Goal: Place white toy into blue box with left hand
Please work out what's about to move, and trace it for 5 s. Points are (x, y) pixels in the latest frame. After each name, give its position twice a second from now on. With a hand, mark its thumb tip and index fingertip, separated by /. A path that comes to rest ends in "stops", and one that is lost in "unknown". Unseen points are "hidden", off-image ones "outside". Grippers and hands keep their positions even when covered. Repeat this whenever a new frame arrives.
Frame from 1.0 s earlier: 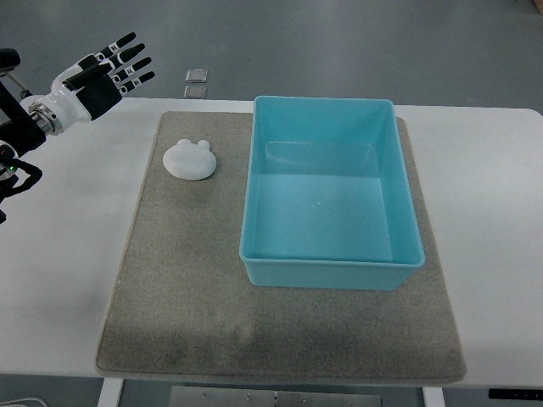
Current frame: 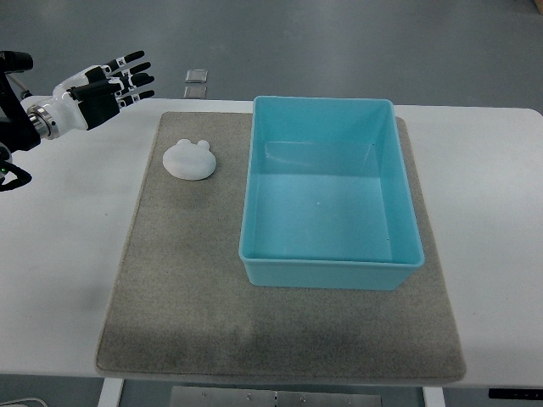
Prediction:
white plush toy: (189, 160) (189, 160) (189, 160) (189, 160) (189, 160) (189, 160) (191, 163) (192, 165) (188, 146) (178, 102) (198, 83)
black-and-white left robot hand: (148, 77)/(143, 53) (168, 125)/(180, 81) (181, 161)/(205, 105) (182, 177)/(212, 124) (176, 183)/(207, 132) (177, 186)/(207, 136) (187, 183)/(209, 145) (196, 179)/(211, 154) (196, 156)/(205, 132) (186, 112)/(195, 87) (205, 96)/(218, 68)

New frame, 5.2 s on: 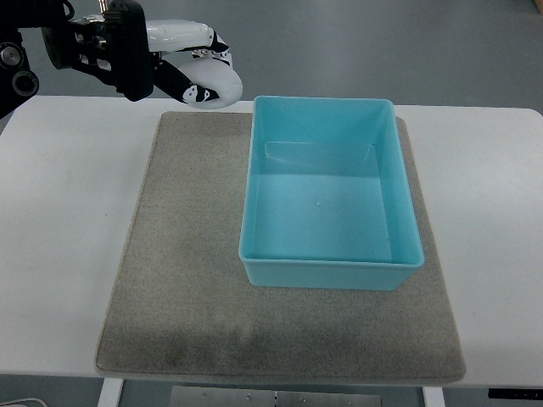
white plush toy: (210, 82) (266, 112) (293, 148) (308, 163) (310, 180) (311, 194) stops
black-and-white left robot hand: (217, 96)/(232, 68) (272, 129)/(291, 100) (297, 163)/(318, 139) (307, 180)/(334, 158) (296, 155)/(328, 99) (278, 120)/(306, 40) (223, 68)/(228, 5) (160, 55)/(158, 15) (133, 66)/(132, 42) (130, 65)/(130, 46) (122, 59)/(122, 40)

